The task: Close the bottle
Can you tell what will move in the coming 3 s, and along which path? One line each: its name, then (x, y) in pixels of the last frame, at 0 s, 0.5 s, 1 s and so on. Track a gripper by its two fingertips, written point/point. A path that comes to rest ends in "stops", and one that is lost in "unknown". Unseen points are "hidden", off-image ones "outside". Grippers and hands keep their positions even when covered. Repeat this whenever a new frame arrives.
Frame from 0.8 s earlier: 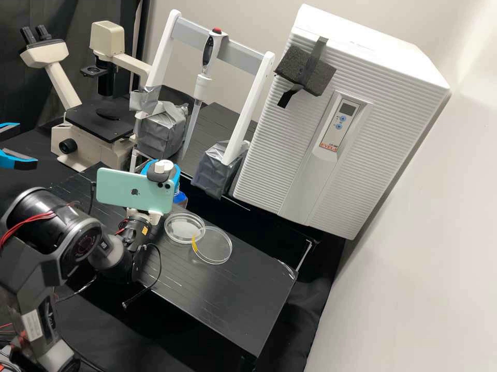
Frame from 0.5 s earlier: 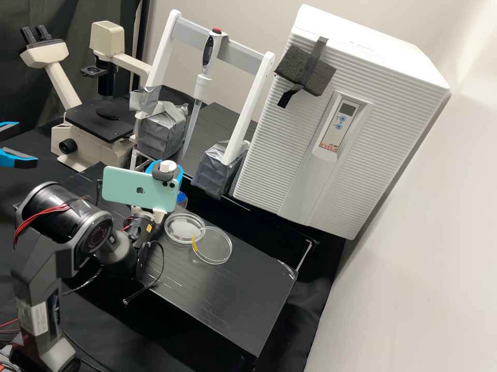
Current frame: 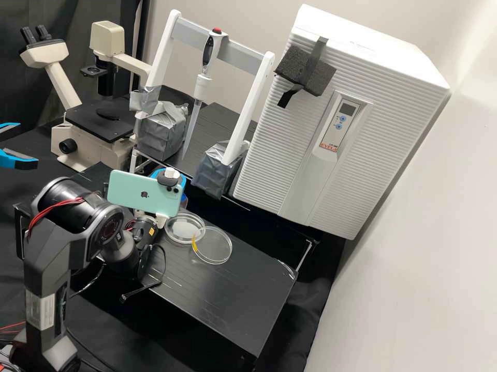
robot's left gripper: (31, 162)/(14, 128) (32, 163)/(15, 129) (32, 162)/(16, 127) (31, 160)/(14, 126) (32, 160)/(15, 126) (32, 160)/(15, 126) (29, 140)/outside
robot's right gripper: (181, 178)/(163, 173) (181, 177)/(164, 172) (182, 180)/(164, 175) (181, 178)/(163, 173) (184, 182)/(166, 177) (204, 194)/(139, 174) (203, 189)/(135, 170)

